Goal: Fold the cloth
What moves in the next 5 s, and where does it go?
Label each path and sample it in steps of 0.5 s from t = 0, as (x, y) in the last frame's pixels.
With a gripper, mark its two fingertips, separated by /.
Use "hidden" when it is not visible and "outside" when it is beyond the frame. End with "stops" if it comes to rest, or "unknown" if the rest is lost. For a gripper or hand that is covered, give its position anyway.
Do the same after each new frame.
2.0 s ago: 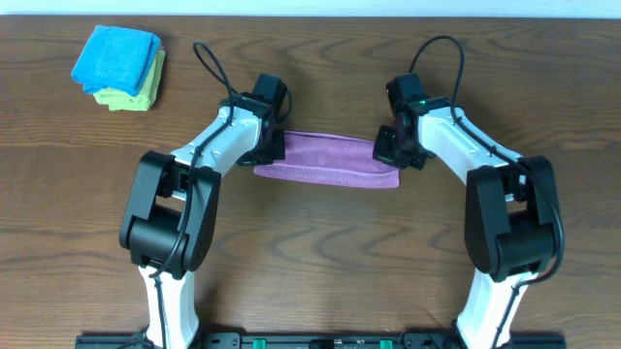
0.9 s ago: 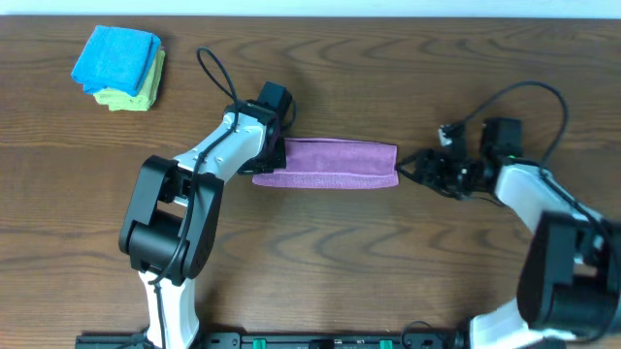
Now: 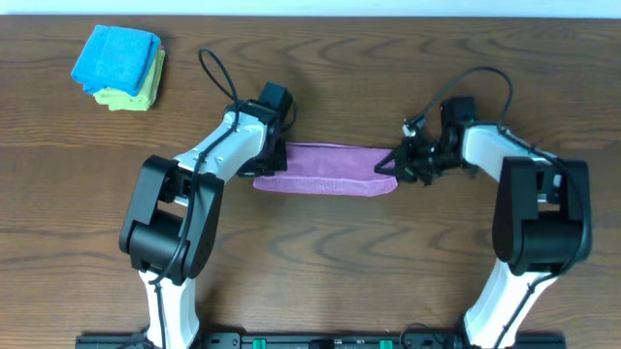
purple cloth: (326, 169) (385, 166) (373, 169) (371, 168) (369, 166) (369, 166) (369, 166) (365, 166) (362, 161) (283, 86) (125, 14)
robot's left gripper: (262, 174)/(263, 174) (247, 139)/(248, 139) (222, 156)/(223, 156) (221, 159)/(222, 159) (225, 148)/(232, 148) (286, 157)/(315, 155) (326, 180)/(352, 179) (337, 183)/(362, 179) (345, 182)/(345, 182) (289, 39)/(289, 39) (110, 25)/(110, 25)
robot's right gripper: (378, 168)/(378, 168) (435, 144)/(435, 144) (370, 161)/(370, 161) (336, 168)/(352, 166) (337, 156)/(337, 156) (406, 133)/(406, 133) (414, 161)/(414, 161) (388, 161)/(388, 161) (405, 170)/(405, 170) (417, 151)/(417, 151) (418, 152)/(418, 152)

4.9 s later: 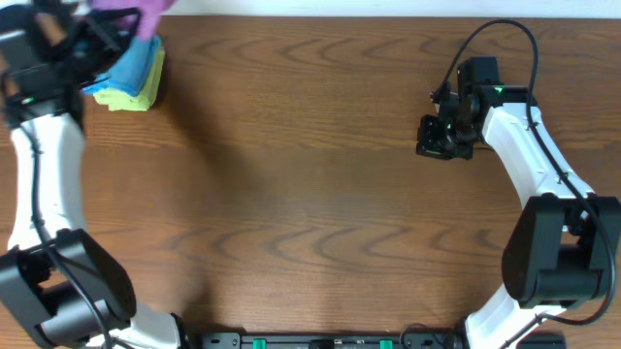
purple cloth: (131, 8) (107, 32) (93, 10) (111, 31) (125, 41) (111, 45) stops
robot's left gripper: (135, 15)/(135, 14) (113, 43)/(113, 43) (95, 10)/(96, 9) (116, 38)/(116, 38) (128, 62)/(129, 61) (114, 66)/(115, 65) (107, 76)/(124, 50) (97, 80)/(114, 47) (98, 133)/(131, 100) (108, 178)/(174, 178) (101, 199)/(171, 200)
robot's right gripper: (418, 151)/(418, 151) (419, 160)/(419, 160) (419, 164)/(419, 164) (408, 163)/(408, 163) (401, 161)/(401, 161) (396, 161)/(396, 161) (394, 161)/(394, 161) (392, 161)/(392, 161) (379, 160)/(410, 164) (410, 141)/(464, 137) (411, 140)/(466, 137)

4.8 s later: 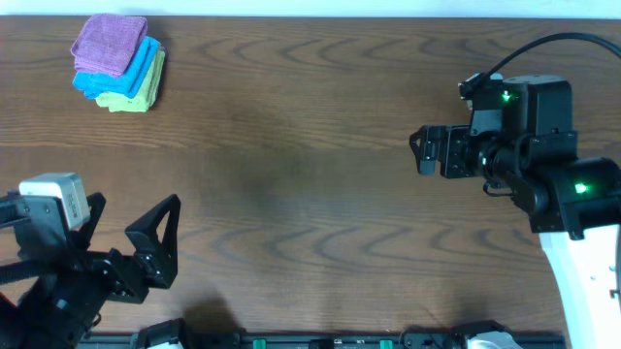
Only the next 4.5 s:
robot's left gripper: (105, 197)/(175, 200) (121, 181)/(189, 193) (172, 209)/(221, 216) (179, 216)/(225, 222) stops
robot's right gripper: (411, 140)/(466, 137) (412, 140)/(466, 137) (412, 140)/(467, 137) (412, 140)/(467, 137) (412, 140)/(467, 137) (418, 144)/(474, 141) (457, 194)/(518, 195) (434, 219)/(484, 222) stops

